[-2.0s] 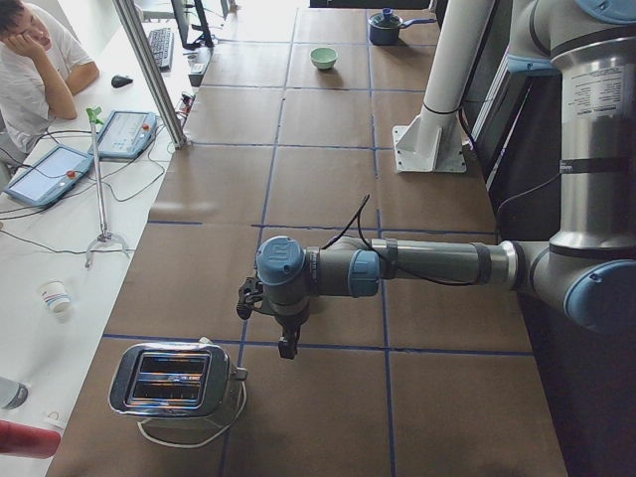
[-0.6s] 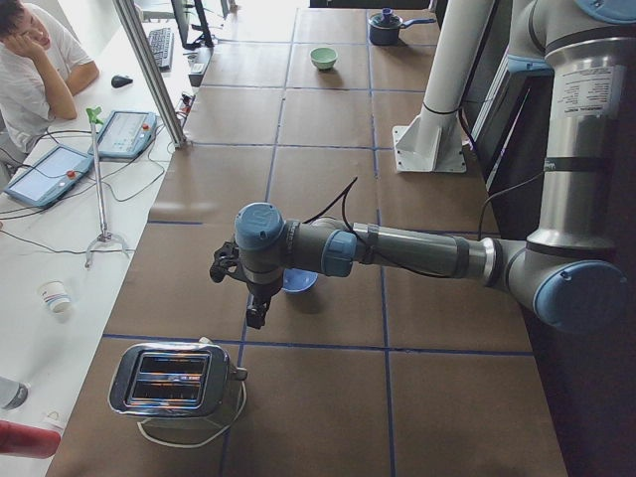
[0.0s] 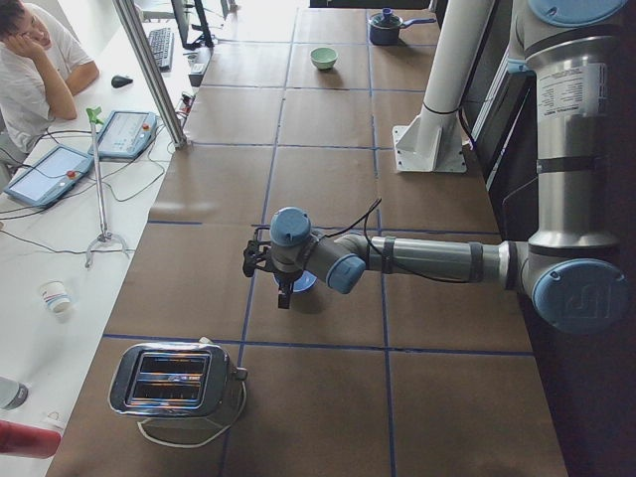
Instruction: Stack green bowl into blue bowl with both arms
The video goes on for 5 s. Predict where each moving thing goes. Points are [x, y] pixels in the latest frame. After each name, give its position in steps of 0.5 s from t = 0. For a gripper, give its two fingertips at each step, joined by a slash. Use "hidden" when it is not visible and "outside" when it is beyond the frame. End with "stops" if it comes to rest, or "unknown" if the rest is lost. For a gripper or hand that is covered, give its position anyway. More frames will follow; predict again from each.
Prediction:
blue bowl: [296, 277] [296, 277] [295, 276] [278, 245] [274, 207] [294, 155] [303, 137] [306, 138] stops
robot's left gripper: [285, 303]/[290, 273] [296, 306]/[298, 278] [294, 304]/[295, 280] [289, 281]/[288, 279] [276, 213]/[275, 212] [303, 156]/[302, 155] [312, 147]/[311, 146] [313, 152]/[312, 149] [310, 163]/[307, 147] [292, 206]/[297, 186] [269, 292]/[282, 264]

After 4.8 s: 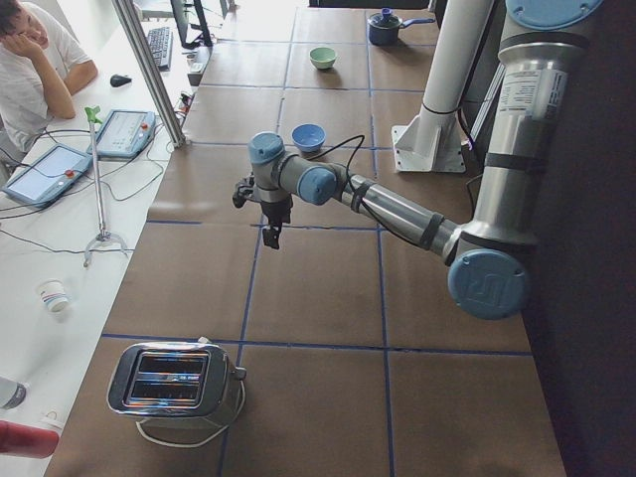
green bowl: [323, 59] [323, 59] [323, 59] [324, 59] [325, 59] [322, 70] [315, 91] [308, 112] [308, 120] [309, 127] [309, 134]
robot's left gripper: [278, 247]/[288, 223] [269, 341]/[281, 306] [273, 363]/[282, 324] [273, 362]/[281, 324] [273, 363]/[282, 324] [276, 364]/[284, 326] stops
robot's right gripper: [318, 12]/[316, 6] [318, 20]/[318, 14] [321, 40]/[322, 34] [325, 57]/[325, 51] [324, 61]/[324, 58] [316, 62]/[316, 62] [302, 80]/[302, 80] [311, 109]/[311, 108] [317, 124]/[317, 123] [314, 128]/[315, 128] [314, 130]/[315, 127]

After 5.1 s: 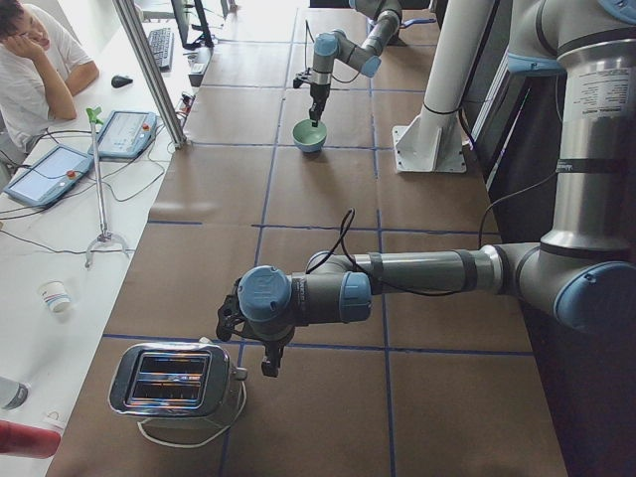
robot's left gripper: [277, 364]/[285, 326] [276, 364]/[284, 325] [274, 365]/[280, 327] [280, 342]/[289, 307] [280, 340]/[290, 305] [295, 356]/[304, 319] [304, 363]/[311, 327] [306, 364]/[313, 328] [301, 361]/[309, 325] stops
robot's right gripper: [313, 130]/[316, 127] [307, 125]/[312, 119] [287, 84]/[291, 76] [292, 42]/[290, 35] [319, 22]/[317, 14] [328, 18]/[326, 10] stops

